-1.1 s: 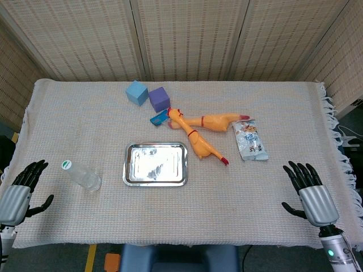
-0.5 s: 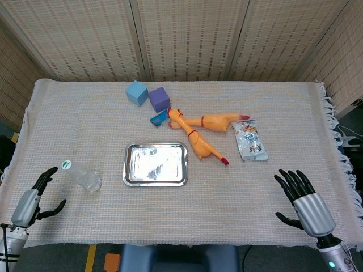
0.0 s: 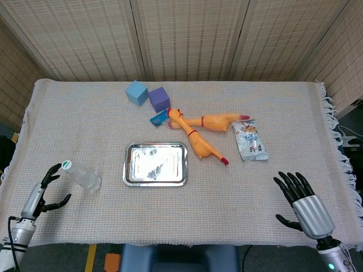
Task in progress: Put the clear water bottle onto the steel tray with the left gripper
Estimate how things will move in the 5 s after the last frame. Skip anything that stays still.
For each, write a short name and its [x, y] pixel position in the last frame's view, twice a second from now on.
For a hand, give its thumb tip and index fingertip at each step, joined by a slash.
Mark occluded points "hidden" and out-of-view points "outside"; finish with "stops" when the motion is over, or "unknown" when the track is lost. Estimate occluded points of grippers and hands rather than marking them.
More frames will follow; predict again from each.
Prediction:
clear water bottle: [83, 176] [83, 176] [87, 175] [87, 175] [85, 175] [83, 176] [81, 169] [89, 173] [106, 188] [64, 163] [96, 176]
left robot hand: [70, 194]/[61, 164] [83, 192]/[73, 162] [92, 187]/[83, 157] [92, 185]/[86, 159] [91, 184]/[88, 163] [89, 184]/[87, 165] [88, 178]/[86, 158] [95, 182]/[94, 160] [111, 198]/[112, 176] [74, 172]/[69, 151] [103, 187]/[99, 160]
right robot hand: [276, 215]/[274, 178] [274, 218]/[270, 181] [274, 220]/[269, 182] [274, 221]/[268, 183] [273, 222]/[266, 185] [272, 223]/[265, 185] [272, 224]/[265, 186] stops

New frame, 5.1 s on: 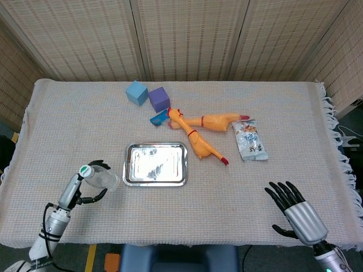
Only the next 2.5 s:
clear water bottle: [100, 178] [120, 163] [139, 158] [148, 162] [144, 161] [141, 161]
left robot hand: [107, 189]/[103, 161] [125, 173]/[120, 147] [143, 170]/[138, 143] [152, 173]/[145, 147] [148, 173]/[139, 147] [145, 175]/[132, 148]

